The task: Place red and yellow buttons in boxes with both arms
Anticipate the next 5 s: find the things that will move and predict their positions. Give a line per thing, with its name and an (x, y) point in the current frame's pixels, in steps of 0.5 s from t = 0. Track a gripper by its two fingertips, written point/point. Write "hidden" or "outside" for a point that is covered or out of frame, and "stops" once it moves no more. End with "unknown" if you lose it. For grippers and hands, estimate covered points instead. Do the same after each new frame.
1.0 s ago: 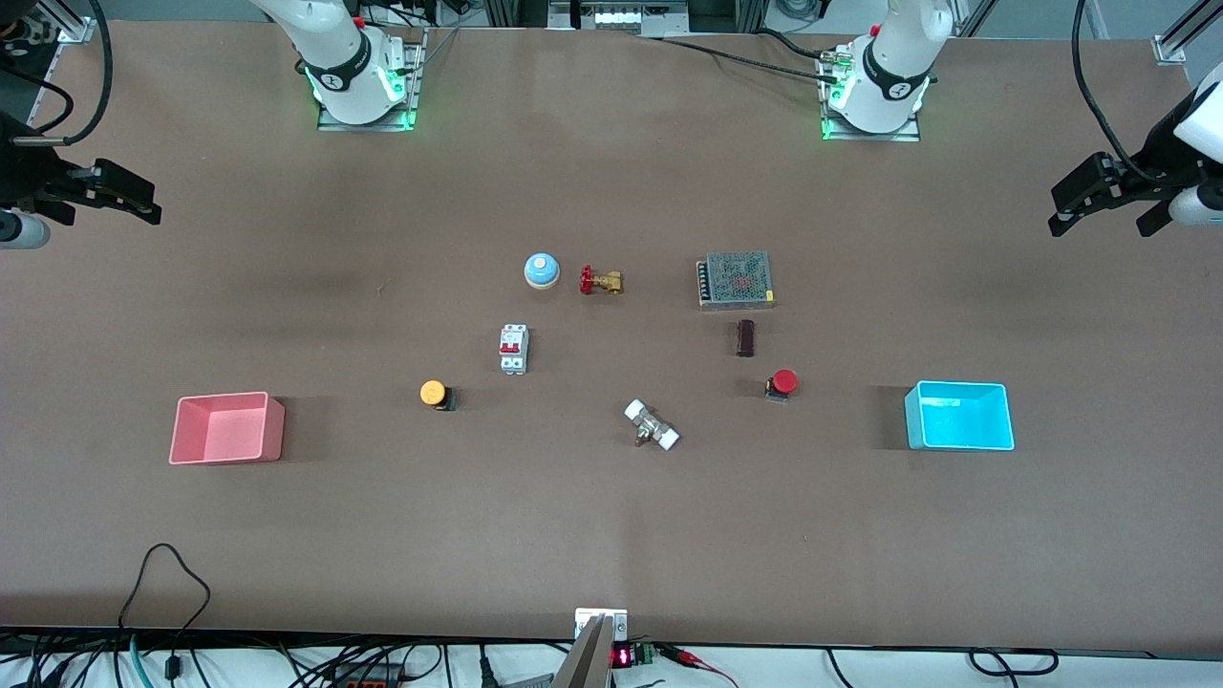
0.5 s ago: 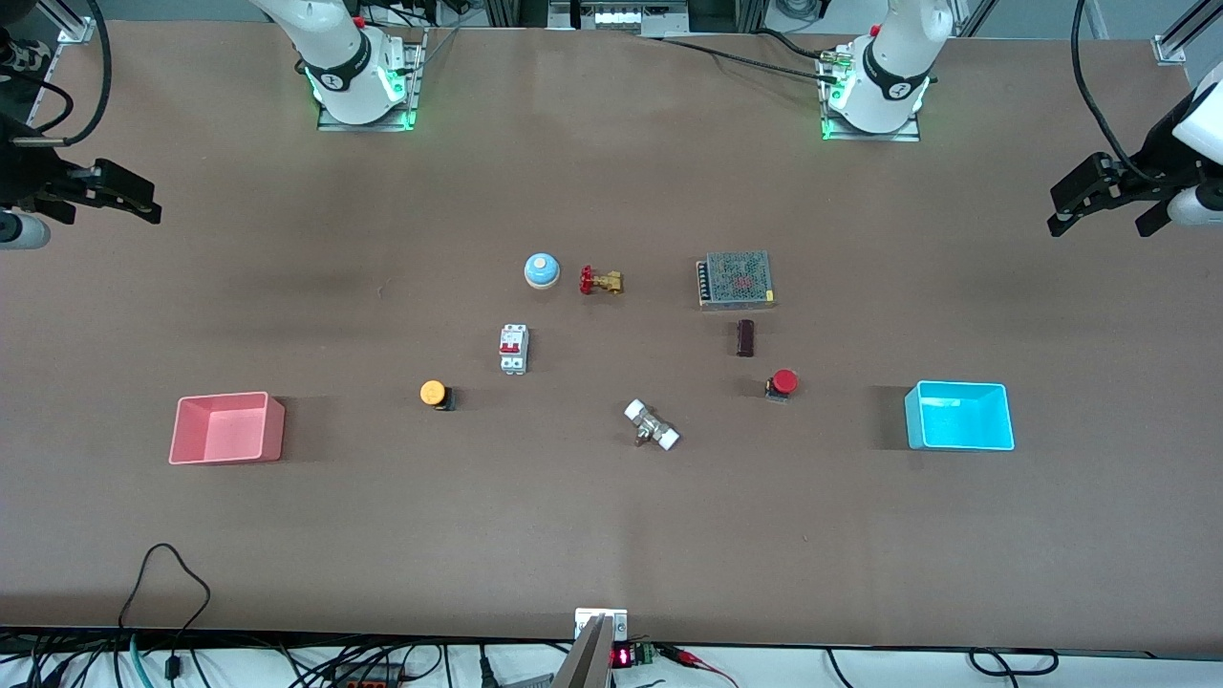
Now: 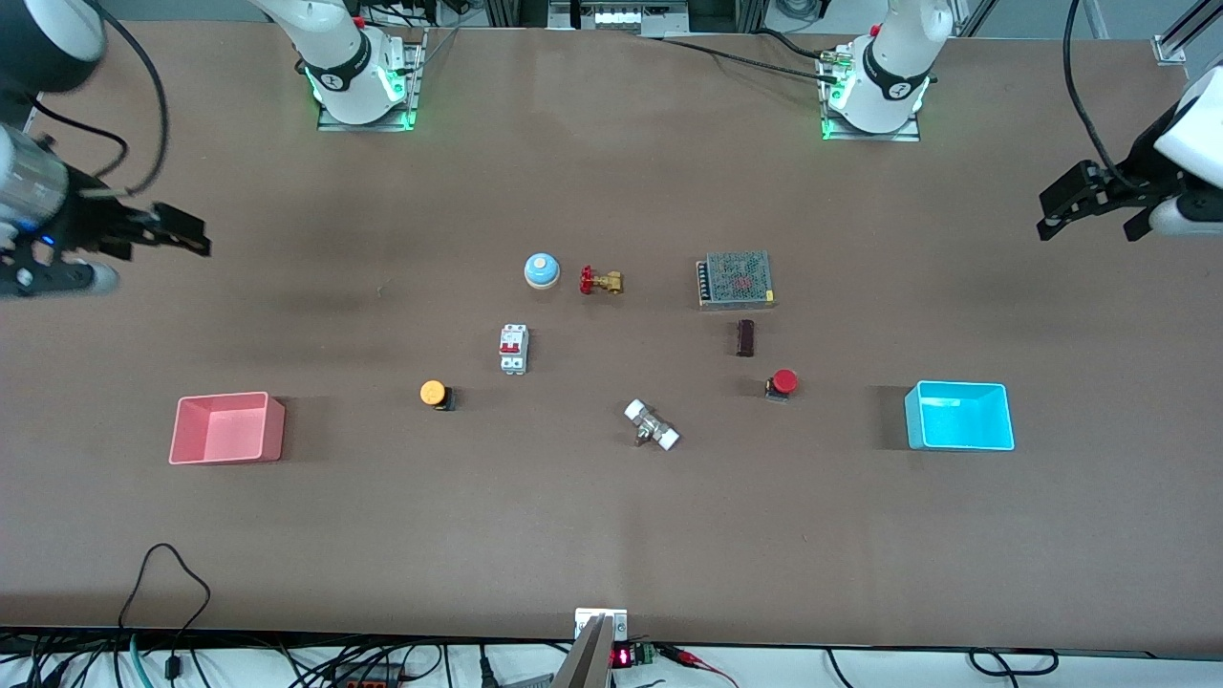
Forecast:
yellow push button: (436, 396) (436, 396) (436, 396) (436, 396) (436, 396) (436, 396) (436, 403) (363, 412) (284, 421) (217, 427) (206, 425)
red push button: (782, 384) (782, 384) (782, 384) (782, 384) (782, 384) (782, 384) (778, 386) (794, 394) (811, 402) (837, 410) (903, 417)
robot's left gripper: (1040, 236)/(1121, 237) (953, 311)/(1022, 305) (881, 350)/(942, 344) (820, 380)/(876, 372) (771, 389)/(822, 379) (767, 388)/(810, 380) (766, 385)/(800, 378) (766, 383)/(788, 378) (775, 391)/(797, 385) (825, 407)/(848, 402) (888, 416)/(911, 412)
robot's right gripper: (133, 255)/(205, 251) (251, 312)/(318, 310) (362, 354)/(423, 348) (389, 388)/(444, 382) (405, 390)/(457, 387) (416, 393)/(453, 390) (424, 399)/(445, 398) (363, 408)/(386, 407) (230, 415)/(254, 413) (205, 423)/(228, 420) (198, 421)/(221, 418)

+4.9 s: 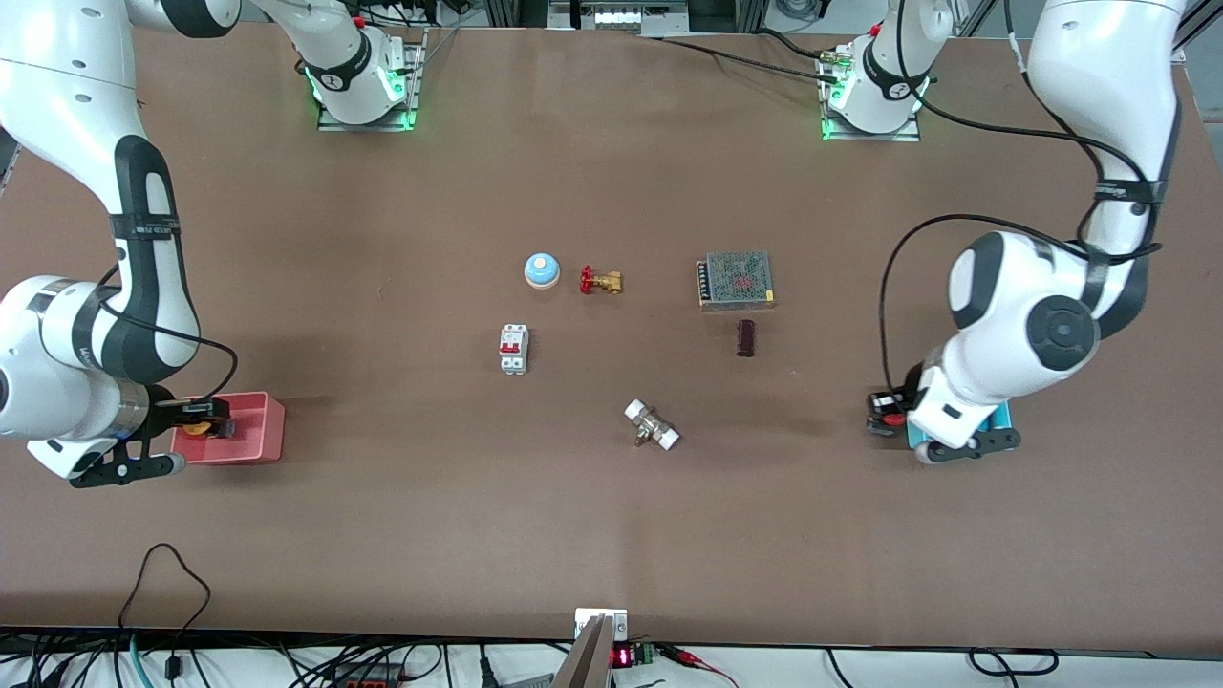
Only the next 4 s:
yellow push button: (203, 424) (219, 428) (227, 429) stops
red push button: (890, 417) (949, 419) (966, 418) (959, 414) stops
robot's left gripper: (875, 414)/(898, 409) (936, 419)/(960, 415) (961, 412)/(984, 409) (949, 408)/(971, 405) (945, 410)/(974, 406) (950, 430)/(1002, 424) (976, 400)/(1040, 397) (1024, 332)/(1099, 328) (1032, 276)/(1112, 275)
robot's right gripper: (194, 421)/(217, 418) (209, 424)/(232, 421) (214, 428)/(236, 424) (196, 434)/(250, 426) (159, 427)/(219, 418) (166, 381)/(233, 374) (145, 312)/(217, 306) (95, 253)/(170, 249) (105, 245)/(178, 240)

